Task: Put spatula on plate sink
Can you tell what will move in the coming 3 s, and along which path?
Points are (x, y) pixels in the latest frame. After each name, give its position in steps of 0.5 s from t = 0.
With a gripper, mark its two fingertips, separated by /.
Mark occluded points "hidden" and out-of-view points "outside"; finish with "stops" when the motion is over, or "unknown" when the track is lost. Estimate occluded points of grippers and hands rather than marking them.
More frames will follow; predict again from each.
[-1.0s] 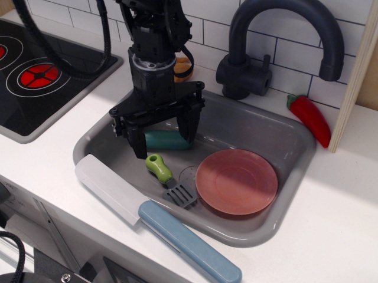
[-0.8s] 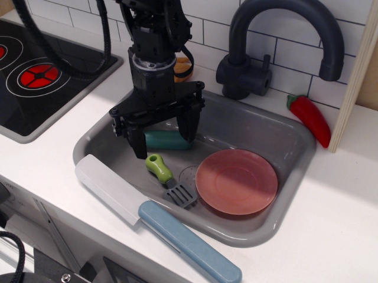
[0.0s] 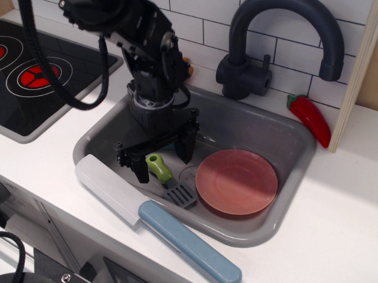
green-handled spatula: (171, 182) (171, 182) (172, 183) (166, 171) (174, 168) (203, 177) (231, 187)
black gripper: (144, 182)/(187, 163) (146, 192)/(185, 173) (161, 193)/(179, 184) (156, 181)/(174, 172) (162, 177)/(182, 165) (186, 184)/(209, 168) (210, 191)/(236, 170)

